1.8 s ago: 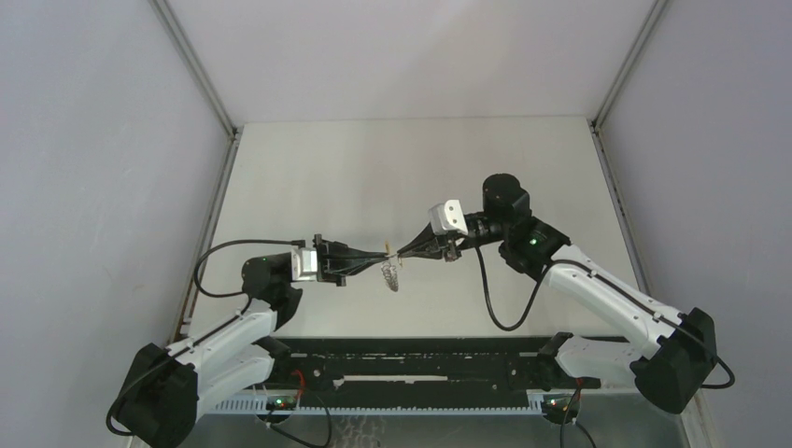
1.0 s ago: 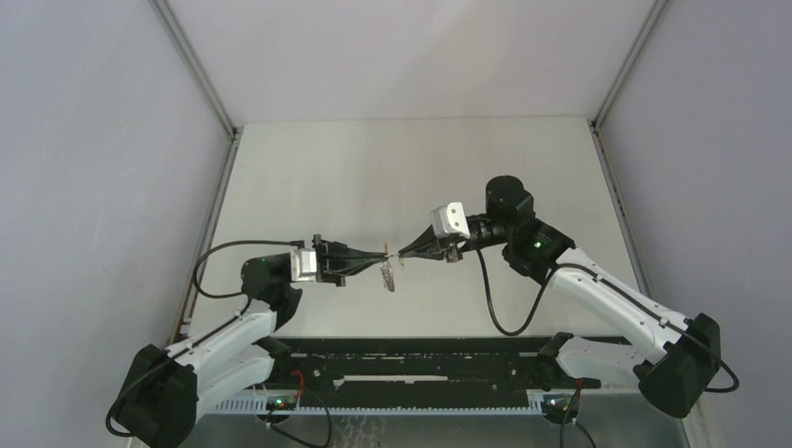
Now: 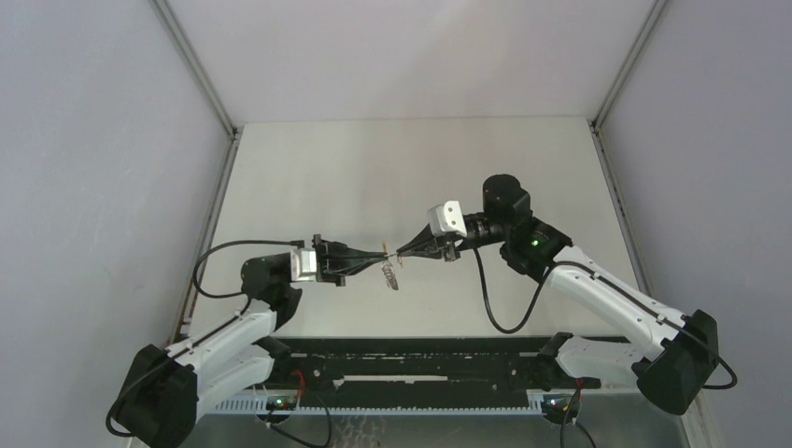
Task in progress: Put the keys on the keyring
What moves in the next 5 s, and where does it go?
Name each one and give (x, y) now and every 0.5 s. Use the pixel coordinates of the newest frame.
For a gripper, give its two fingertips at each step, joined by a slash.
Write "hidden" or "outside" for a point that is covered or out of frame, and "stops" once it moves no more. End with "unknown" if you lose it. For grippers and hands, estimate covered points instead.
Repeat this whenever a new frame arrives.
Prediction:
large keyring with yellow clasp: (390, 270) (387, 269) (385, 265) (384, 258) (382, 254) (380, 253) (378, 251) (378, 253) (379, 255) (382, 260) (385, 263)
key with yellow tag: (400, 260) (396, 260) (392, 256) (389, 251) (387, 248) (385, 246) (384, 244) (383, 245) (383, 248) (386, 254) (388, 257)
robot's left gripper: (387, 255)/(387, 255) (386, 253)/(386, 253) (383, 246)/(383, 246) (381, 240)/(381, 240) (379, 237)/(379, 237) (377, 235)/(377, 235) (374, 228)/(374, 228) (371, 229)/(371, 229) (376, 239)/(376, 239) (380, 245)/(380, 245) (381, 246)/(381, 246)
robot's right gripper: (396, 253)/(396, 252) (391, 256)/(391, 255) (388, 251)/(388, 251) (386, 247)/(385, 244) (385, 248)/(384, 240) (383, 243)/(383, 238) (380, 238)/(381, 232) (395, 240)/(396, 229) (392, 242)/(391, 232) (389, 244)/(388, 235) (384, 246)/(383, 240)

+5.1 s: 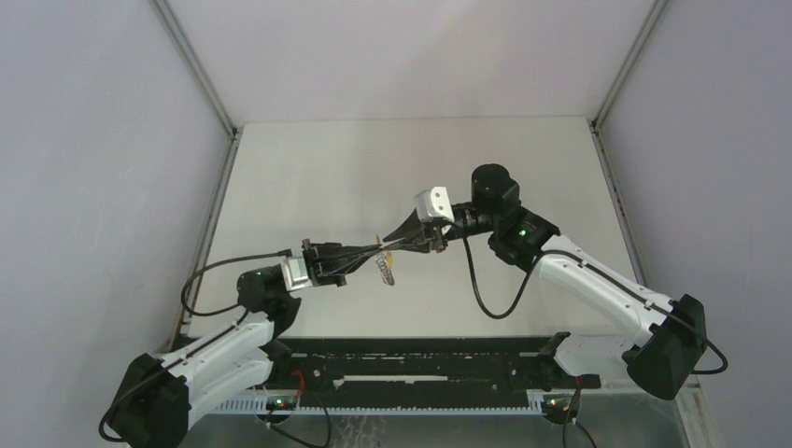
large keyring with yellow clasp: (385, 264) (385, 266) (403, 264) (406, 266) (406, 270) (405, 274) (404, 271) (399, 250) (389, 238) stops
key with yellow tag: (389, 257) (391, 257) (412, 257) (417, 261) (415, 264) (414, 265) (412, 266) (406, 246) hidden hidden (392, 219)
robot's left gripper: (381, 246)/(381, 246) (382, 246)/(382, 246) (382, 242)/(386, 254) (396, 249)/(399, 262) (400, 252)/(402, 263) (402, 255)/(403, 260) (403, 257)/(403, 257) (396, 235)/(396, 235) (389, 221)/(389, 221) stops
robot's right gripper: (384, 246)/(383, 241) (385, 246)/(385, 245) (402, 243)/(402, 242) (407, 255)/(406, 254) (406, 258)/(406, 257) (402, 259)/(402, 258) (402, 256)/(402, 255) (409, 243)/(409, 233) (399, 234)/(400, 225) (396, 227)/(398, 218) (394, 224)/(394, 223)

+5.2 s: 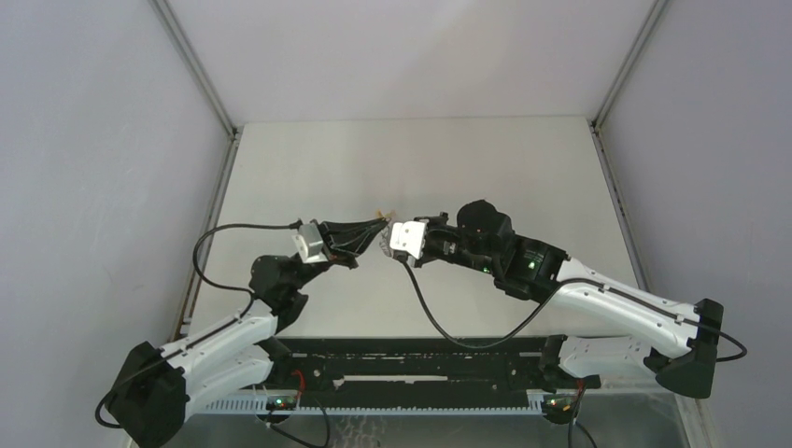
large keyring with yellow clasp: (387, 238) (382, 239) (387, 253) (389, 261) (391, 265) (394, 265) (399, 264) (412, 263) (429, 255) (431, 241) (434, 243)
key with yellow tag: (392, 219) (391, 220) (397, 247) (399, 256) (400, 259) (402, 259) (404, 257) (417, 260) (431, 259) (429, 246) (426, 239)
robot's left gripper: (386, 220)/(386, 220) (386, 224)/(386, 224) (389, 235)/(389, 235) (393, 245)/(393, 245) (394, 247)/(394, 247) (395, 249)/(395, 249) (395, 249)/(395, 249) (389, 234)/(394, 246) (403, 255)/(408, 266) (417, 243)/(422, 249) (422, 235)/(427, 240)
robot's right gripper: (393, 225)/(393, 224) (386, 239)/(386, 236) (415, 235)/(415, 226) (402, 243)/(402, 234) (399, 247)/(398, 240) (397, 248)/(396, 242) (397, 247)/(396, 246) (411, 237)/(411, 236) (433, 242)/(433, 242) (430, 230)/(431, 229) (429, 223)/(430, 223)

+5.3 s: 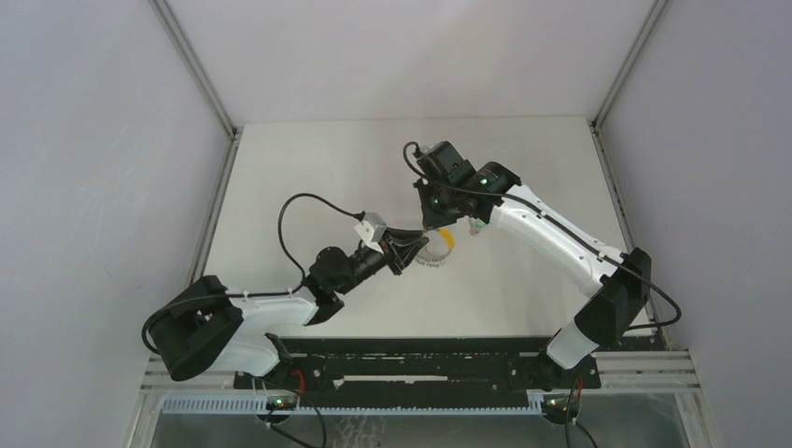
large keyring with yellow clasp: (433, 248) (432, 246) (430, 245) (429, 244) (428, 238) (429, 240) (429, 242) (427, 248) (420, 262) stops
key with yellow tag: (423, 239) (423, 238) (423, 239) (422, 240) (421, 239) (421, 240) (421, 241) (414, 246) (408, 252) (410, 252) (412, 257)
robot's left gripper: (423, 232)/(428, 237) (413, 223)/(417, 229) (415, 238)/(418, 242) (417, 228)/(421, 231) (417, 228)/(421, 231) (418, 228)/(421, 231) (423, 230)/(423, 230) (412, 231)/(412, 231) (411, 243)/(411, 243) (412, 245)/(412, 245) (413, 253)/(413, 253)
robot's right gripper: (426, 223)/(427, 223) (426, 222)/(427, 222) (426, 223)/(427, 223) (426, 222)/(427, 222) (426, 222)/(426, 222) (425, 223)/(426, 223) (425, 224)/(426, 224) (424, 225)/(425, 225) (430, 236)/(430, 236) (422, 258)/(426, 246) (421, 260)/(420, 244)

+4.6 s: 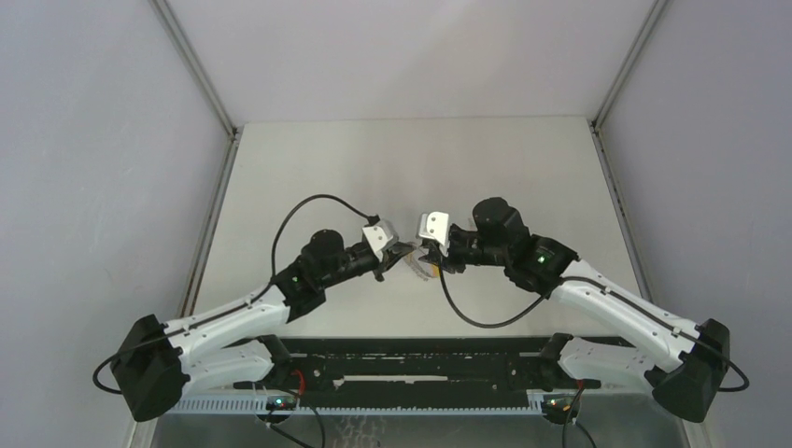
large keyring with yellow clasp: (422, 261) (419, 269) (415, 274) (418, 273) (416, 274) (408, 277) (405, 280) (409, 284) (408, 283) (411, 278) (421, 284)
key with yellow tag: (412, 251) (412, 259) (409, 263) (408, 262) (405, 263) (401, 267) (400, 269) (399, 269) (400, 268) (403, 263) (408, 268)
robot's left gripper: (412, 247)/(412, 247) (413, 254)/(413, 254) (413, 255)/(413, 255) (410, 254)/(410, 254) (409, 250)/(409, 250) (407, 255)/(407, 255) (407, 255)/(407, 255) (407, 255)/(407, 255) (407, 254)/(407, 254) (398, 249)/(398, 249) (392, 246)/(397, 255)
robot's right gripper: (420, 257)/(422, 246) (420, 262)/(419, 247) (419, 263)/(418, 256) (418, 258)/(418, 257) (415, 252)/(415, 251) (416, 259)/(415, 246) (412, 270)/(411, 260) (406, 269)/(406, 260) (405, 264)/(405, 263) (410, 259)/(410, 258) (414, 263)/(414, 262)

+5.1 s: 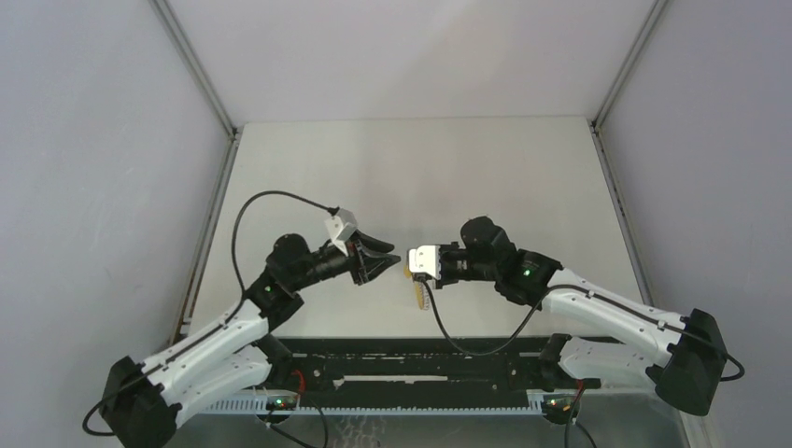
large keyring with yellow clasp: (422, 285) (420, 281) (418, 280) (421, 276) (418, 276) (412, 281) (409, 287) (409, 285) (409, 280) stops
robot's left gripper: (394, 247)/(399, 256) (408, 248)/(411, 255) (412, 257)/(414, 260) (411, 252)/(411, 252) (412, 254)/(412, 254) (406, 263)/(406, 263) (405, 265)/(405, 265) (404, 266)/(404, 266) (404, 267)/(404, 267) (401, 257)/(401, 257) (407, 252)/(407, 252)
robot's right gripper: (414, 263)/(414, 262) (415, 264)/(415, 263) (414, 262)/(414, 261) (418, 255)/(418, 254) (418, 247)/(418, 246) (421, 259)/(422, 249) (414, 271)/(413, 260) (410, 276)/(408, 267) (406, 272)/(406, 271) (408, 260)/(408, 259) (402, 263)/(402, 262)

